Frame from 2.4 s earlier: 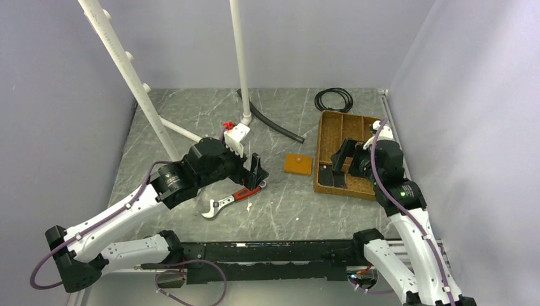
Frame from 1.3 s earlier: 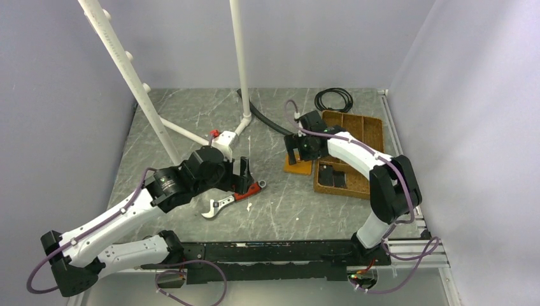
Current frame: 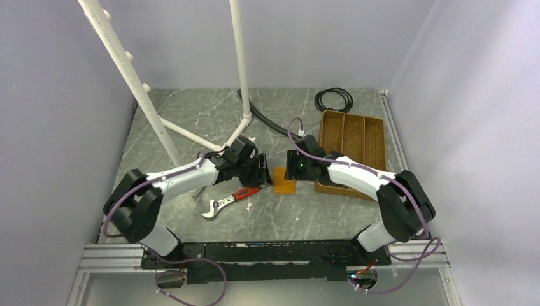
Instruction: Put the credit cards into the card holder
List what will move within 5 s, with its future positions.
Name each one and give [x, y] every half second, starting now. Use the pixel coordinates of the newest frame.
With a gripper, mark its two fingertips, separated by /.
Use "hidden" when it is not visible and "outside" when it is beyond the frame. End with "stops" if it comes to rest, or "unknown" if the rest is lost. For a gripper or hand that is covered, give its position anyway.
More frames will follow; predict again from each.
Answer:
orange card holder: [284, 180] [280, 180] [275, 180] [272, 181] [272, 182] [273, 183] [274, 183] [273, 184] [272, 185] [268, 191] [269, 191]
robot's left gripper: [260, 186]/[272, 184] [268, 186]/[275, 185] [255, 188]/[267, 187] [252, 186]/[267, 184] [262, 184]/[271, 182] [269, 190]/[269, 190] [270, 191]/[270, 191] [268, 190]/[268, 190] [267, 192]/[267, 192] [252, 194]/[268, 193] [249, 189]/[262, 188]
robot's right gripper: [286, 177]/[299, 177] [288, 179]/[295, 180] [280, 184]/[285, 184] [279, 189]/[287, 188] [279, 183]/[284, 183] [277, 187]/[285, 187] [276, 186]/[290, 184] [275, 182]/[281, 182] [296, 181]/[296, 181] [290, 183]/[290, 183] [272, 193]/[286, 188]

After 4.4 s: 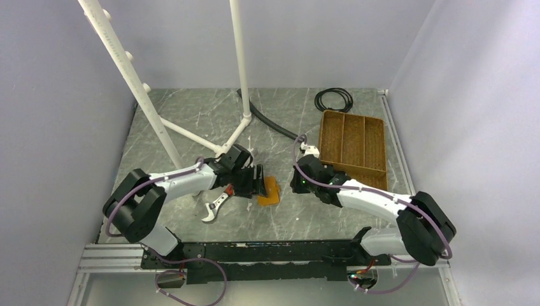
orange card holder: [267, 191] [268, 191] [271, 189] [269, 193] [268, 198] [267, 200] [266, 201] [265, 202] [266, 203] [267, 205] [270, 195]
robot's left gripper: [252, 196]/[266, 195] [252, 190]/[262, 190] [249, 193]/[264, 192] [255, 193]/[271, 191] [255, 190]/[272, 187] [254, 191]/[268, 188] [252, 195]/[257, 194] [251, 200]/[251, 200] [252, 200]/[252, 200] [252, 199]/[252, 199] [254, 196]/[259, 196]
robot's right gripper: [292, 184]/[292, 184] [272, 192]/[287, 188] [280, 181]/[281, 181] [278, 181]/[279, 180] [277, 186]/[277, 186] [277, 185]/[277, 185] [280, 184]/[281, 184] [281, 189]/[294, 185] [254, 206]/[259, 202] [256, 210]/[264, 204] [277, 197]/[289, 192]

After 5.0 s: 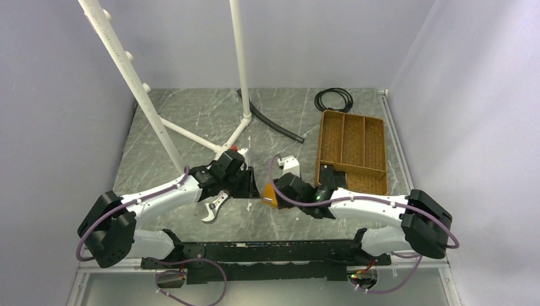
robot's left gripper: [254, 196]/[259, 196] [260, 183]/[279, 188] [263, 195]/[279, 195] [273, 191]/[273, 191] [270, 186]/[270, 186] [269, 185]/[269, 185] [248, 186]/[266, 181] [242, 199]/[257, 194] [253, 199]/[269, 196] [259, 201]/[269, 200] [262, 204]/[268, 204]
robot's right gripper: [277, 196]/[289, 192] [288, 189]/[303, 190] [287, 205]/[295, 207] [287, 207]/[294, 207] [272, 199]/[288, 188] [270, 189]/[276, 184] [282, 185]/[283, 185] [281, 199]/[281, 199] stops

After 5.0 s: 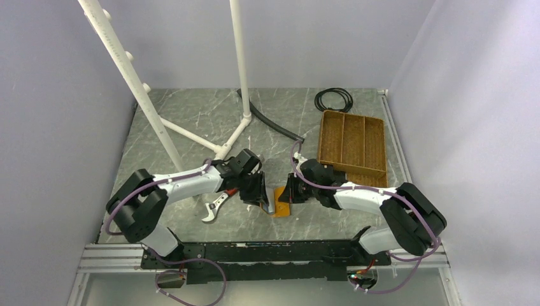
orange card holder: [275, 201] [273, 200] [272, 202] [272, 205] [271, 205] [271, 205] [267, 205] [270, 205] [269, 205] stops
robot's left gripper: [263, 204]/[268, 204] [266, 203]/[266, 203] [264, 205]/[264, 205] [262, 208]/[262, 208] [261, 209]/[261, 209] [261, 208]/[261, 208] [243, 210]/[256, 208] [271, 187]/[271, 187] [254, 211]/[254, 211] stops
robot's right gripper: [279, 199]/[280, 199] [275, 199]/[290, 195] [268, 204]/[287, 197] [282, 198]/[295, 196] [268, 195]/[288, 188] [272, 199]/[272, 199] [276, 208]/[276, 208] [276, 206]/[276, 206] [277, 206]/[277, 206] [266, 203]/[268, 202] [275, 202]/[276, 202]

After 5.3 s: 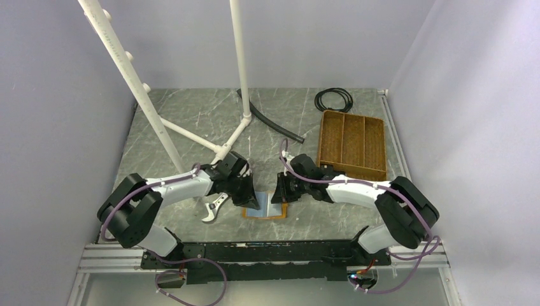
robot's left gripper: [259, 207]/[259, 207] [253, 208]/[253, 208] [250, 208]/[250, 208] [248, 210]/[248, 210] [252, 202]/[253, 201] [255, 203]/[256, 203] [258, 205]/[260, 205] [260, 206]/[262, 206] [261, 206]/[262, 206] stops
robot's right gripper: [272, 201]/[273, 201] [275, 206]/[277, 206] [274, 206]/[276, 205] [276, 203]/[279, 203] [308, 159]/[327, 165] [323, 174]/[341, 181] [323, 177]/[334, 180] [323, 174]/[333, 178] [322, 175]/[333, 178] [324, 174]/[331, 176] [325, 173]/[329, 174]

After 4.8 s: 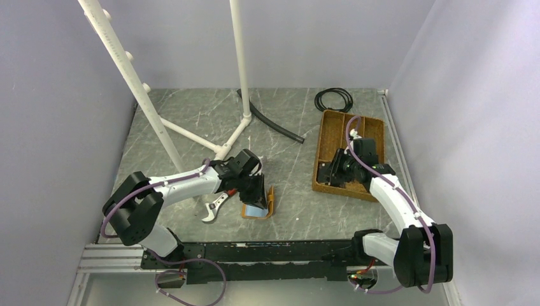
orange card holder: [258, 204] [258, 204] [258, 204] [258, 204] [259, 204] [265, 204] stops
black credit card: [324, 172] [323, 171] [323, 171] [323, 171] [322, 171] [312, 173] [300, 181] [286, 195] [281, 198] [276, 201] [273, 202]
robot's left gripper: [265, 207]/[266, 207] [265, 208]/[267, 208] [266, 208]/[267, 208] [266, 209]/[267, 209] [266, 209]/[268, 209] [271, 208]/[273, 208] [275, 213]/[277, 213] [274, 214]/[276, 213] [260, 210]/[260, 210] [257, 213]/[257, 213] [257, 214]/[257, 214]
robot's right gripper: [324, 173]/[330, 175] [323, 172]/[327, 174] [322, 173]/[327, 174] [323, 173]/[326, 174] [326, 172]/[326, 173] [337, 164]/[337, 164] [300, 183]/[300, 183] [290, 199]/[290, 199] [284, 204]/[285, 204] [279, 203]/[280, 203] [276, 204]/[276, 204]

